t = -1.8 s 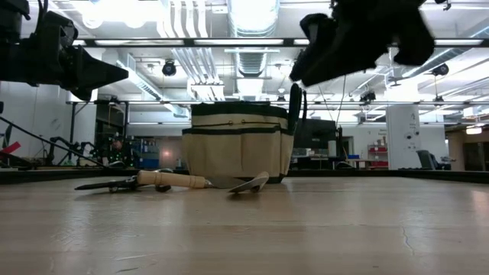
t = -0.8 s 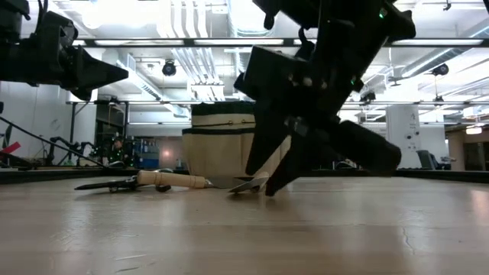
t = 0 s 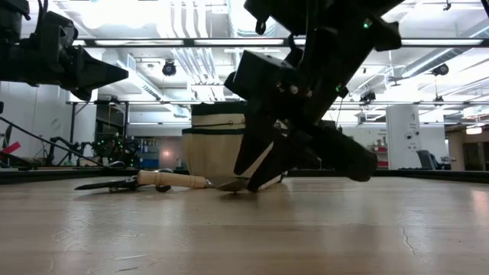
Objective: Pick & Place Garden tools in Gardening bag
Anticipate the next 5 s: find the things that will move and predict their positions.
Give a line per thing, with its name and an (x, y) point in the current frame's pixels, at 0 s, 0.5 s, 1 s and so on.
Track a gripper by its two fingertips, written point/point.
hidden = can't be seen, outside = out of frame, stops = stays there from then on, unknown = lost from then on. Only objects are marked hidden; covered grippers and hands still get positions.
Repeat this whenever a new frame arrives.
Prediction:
narrow wooden-handled trowel: (248, 183) (252, 183) (241, 184) (229, 147) (225, 119) (234, 106) (243, 93) (250, 87) (254, 92) (264, 105) (274, 107)
beige canvas gardening bag: (239, 143) (239, 143) (239, 143) (239, 143) (239, 143) (239, 143) (239, 143) (239, 143) (241, 143) (248, 141) (254, 141)
robot's right gripper: (248, 185)/(238, 174) (240, 187)/(232, 177) (228, 196)/(227, 192) (215, 170)/(215, 170) (208, 82)/(208, 82) (220, 40)/(220, 40) (235, 52)/(235, 52) (239, 67)/(239, 67) (242, 74)/(242, 74) (252, 88)/(252, 88) (264, 91)/(264, 91)

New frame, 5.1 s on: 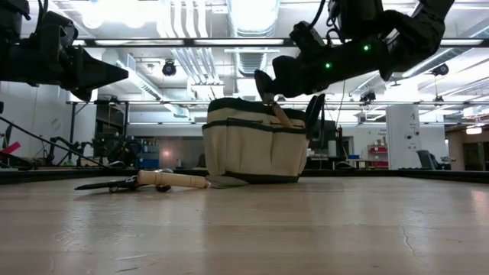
narrow wooden-handled trowel: (276, 108) (283, 106) (286, 107) (274, 116) (274, 116) (275, 116) (277, 114) (278, 107) (283, 106) (290, 109) (291, 111)
robot's right gripper: (265, 89)/(265, 89) (277, 89)/(281, 88) (291, 93)/(298, 91) (284, 74)/(287, 76) (258, 94)/(260, 90) (234, 105)/(234, 104) (257, 91)/(257, 91) (267, 86)/(267, 86) (284, 87)/(284, 87) (296, 71)/(296, 71) (275, 82)/(275, 82)

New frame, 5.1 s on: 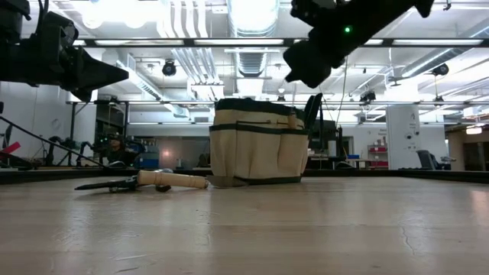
narrow wooden-handled trowel: (292, 112) (303, 114) (304, 115) (304, 115) (307, 116) (312, 118) stops
wide wooden-handled trowel: (193, 180) (193, 180) (193, 180) (193, 180) (193, 180) (193, 180) (193, 180) (193, 180) (197, 181) (201, 167) (202, 136)
robot's right gripper: (288, 79)/(288, 79) (288, 76)/(288, 76) (258, 77)/(258, 77) (229, 105)/(229, 105) (189, 150)/(191, 143) (187, 163)/(189, 154) (167, 154)/(171, 148) (160, 172)/(165, 165) (165, 184)/(169, 178) (165, 181)/(166, 179) (163, 132)/(164, 132)

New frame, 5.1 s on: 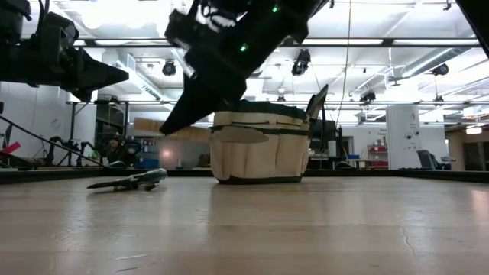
wide wooden-handled trowel: (202, 132) (235, 115) (263, 81) (256, 80) (249, 85) (245, 89) (247, 99) (251, 111) (259, 117) (269, 123) (276, 127)
robot's right gripper: (165, 128)/(166, 127) (192, 96)/(192, 97) (233, 61)/(233, 63) (235, 57)/(236, 59) (232, 65)/(235, 66) (231, 64)/(234, 66) (229, 83)/(233, 84) (239, 87)/(246, 87) (240, 88)/(250, 85) (247, 95)/(256, 91) (244, 68)/(254, 64)

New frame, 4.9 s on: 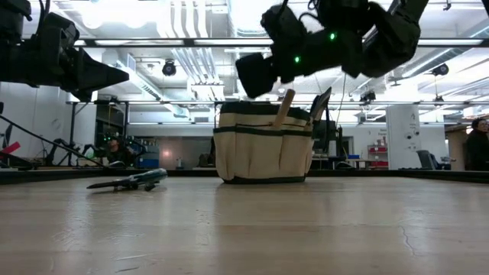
robot's left gripper: (125, 78)/(125, 78) (125, 78)/(125, 78) (125, 78)/(125, 78) (125, 78)/(125, 78) (125, 78)/(125, 78) (125, 79)/(125, 78) (125, 78)/(125, 78) (125, 79)/(125, 78) (125, 74)/(125, 73) (123, 49)/(123, 48) (141, 47)/(140, 46)
robot's right gripper: (243, 76)/(253, 72) (262, 62)/(265, 61) (323, 23)/(323, 23) (384, 34)/(384, 35) (411, 58)/(411, 58) (417, 73)/(417, 73) (391, 56)/(391, 56) (393, 64)/(393, 64) stops

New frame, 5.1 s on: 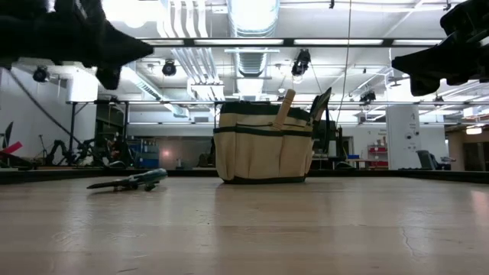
dark pruning shears: (131, 181) (131, 181) (131, 181) (131, 181) (130, 181) (129, 179) (122, 177) (101, 173) (131, 160) (177, 140) (212, 121)
robot's left gripper: (149, 50)/(148, 50) (181, 92)/(180, 89) (164, 145)/(152, 149) (160, 168)/(146, 177) (154, 182)/(145, 186) (155, 184)/(154, 184) (178, 145)/(178, 145) (186, 97)/(186, 97) (188, 60)/(188, 60) (197, 29)/(197, 29) (200, 4)/(200, 4)

